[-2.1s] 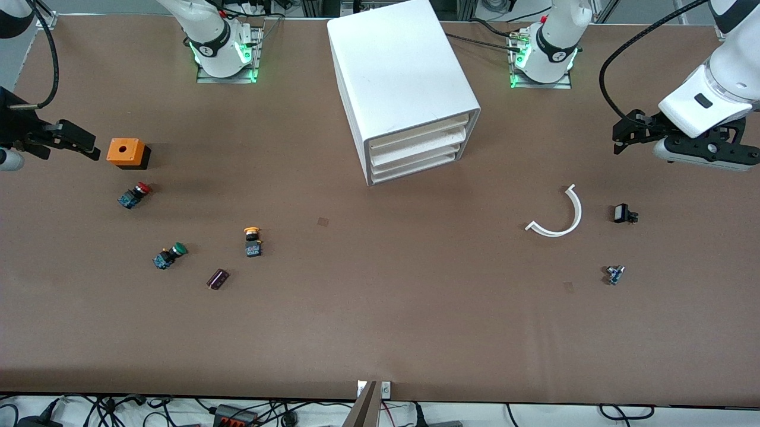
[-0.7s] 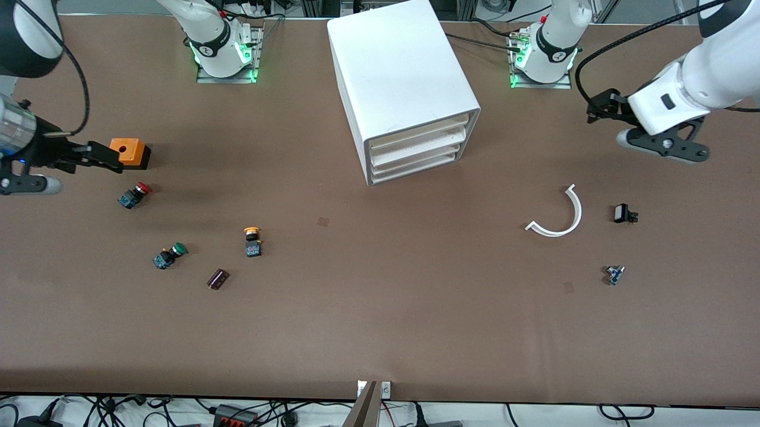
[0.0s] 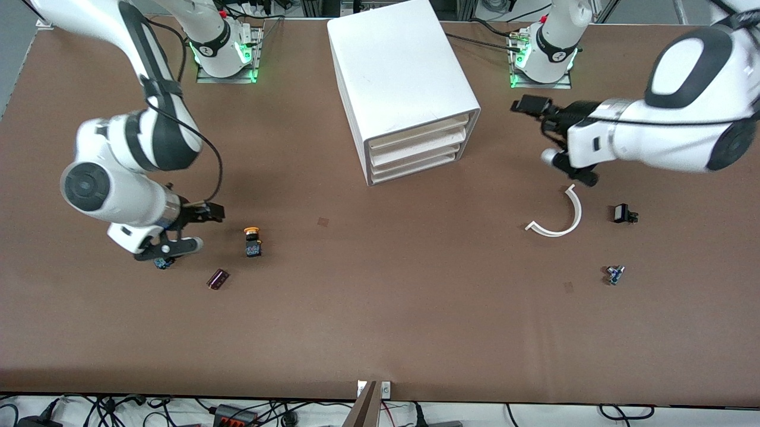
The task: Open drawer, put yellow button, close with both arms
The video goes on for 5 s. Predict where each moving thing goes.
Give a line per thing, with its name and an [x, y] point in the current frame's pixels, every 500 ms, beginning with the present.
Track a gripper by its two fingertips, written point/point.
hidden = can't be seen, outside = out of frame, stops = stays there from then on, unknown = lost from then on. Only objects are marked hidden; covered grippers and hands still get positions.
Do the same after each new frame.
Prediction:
yellow push button: [253, 242] [253, 242] [253, 242] [253, 242] [253, 242] [248, 246] [253, 242] [295, 212] [359, 169] [405, 155] [419, 158]
white top drawer: [410, 108] [410, 108] [410, 108] [410, 108] [410, 108] [414, 116] [424, 139] [430, 153] stops
robot's left gripper: [515, 105]/[542, 123] [465, 144]/[478, 163] [449, 131]/[454, 150] [442, 120]/[444, 136] [434, 121]/[435, 128] [435, 131]/[435, 135] [450, 162]/[450, 166] [462, 178]/[464, 190] [487, 173]/[498, 195] [526, 179]/[553, 194] [550, 194]/[586, 207]
robot's right gripper: [180, 225]/[216, 218] [217, 243]/[250, 235] [230, 246]/[261, 237] [233, 247]/[263, 239] [242, 247]/[258, 243] [236, 255]/[251, 252] [243, 248]/[259, 243] [287, 223]/[304, 217] [340, 190]/[358, 185] [395, 160]/[412, 156] [410, 166]/[427, 162]

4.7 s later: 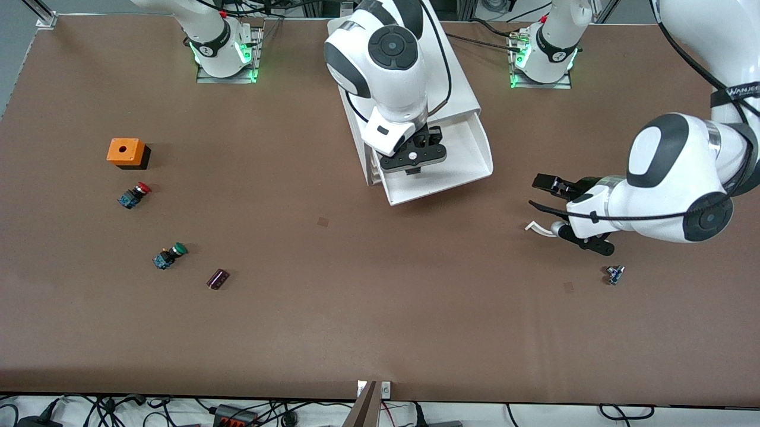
yellow push button: [414, 157] [422, 158] [424, 159] [423, 161] [423, 161] [423, 161] [422, 160] [419, 154] [412, 138] [407, 123] hidden
white top drawer: [431, 155] [431, 155] [431, 155] [431, 155] [431, 155] [431, 155] [431, 154] [427, 147] [419, 131] [411, 112] [410, 108]
robot's left gripper: [535, 183]/[567, 197] [551, 206]/[587, 219] [546, 214]/[582, 224] [546, 215]/[582, 225] [543, 222]/[580, 227] [497, 224]/[534, 220] [447, 222]/[481, 216] [436, 203]/[470, 198] [418, 170]/[452, 165] [410, 152]/[443, 147] [409, 145]/[442, 141]
robot's right gripper: [402, 162]/[419, 159] [413, 164]/[430, 161] [414, 165]/[430, 161] [405, 168]/[434, 162] [375, 178]/[416, 174] [239, 230]/[283, 229] [149, 240]/[194, 243] [105, 241]/[151, 245] [45, 226]/[92, 230] [1, 189]/[50, 192] [12, 173]/[61, 176]

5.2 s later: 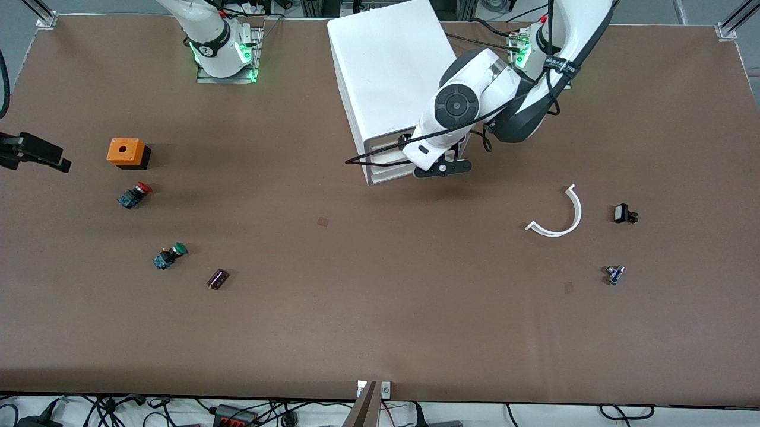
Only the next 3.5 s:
robot's left gripper: [410, 146]/[443, 141] [466, 188]/[503, 182] [546, 198]/[588, 203] [611, 185]/[657, 196] [623, 167]/[669, 175] [616, 160]/[662, 169] stops
robot's right gripper: [19, 165]/[67, 168] [33, 148]/[79, 151] [33, 138]/[79, 141] stops

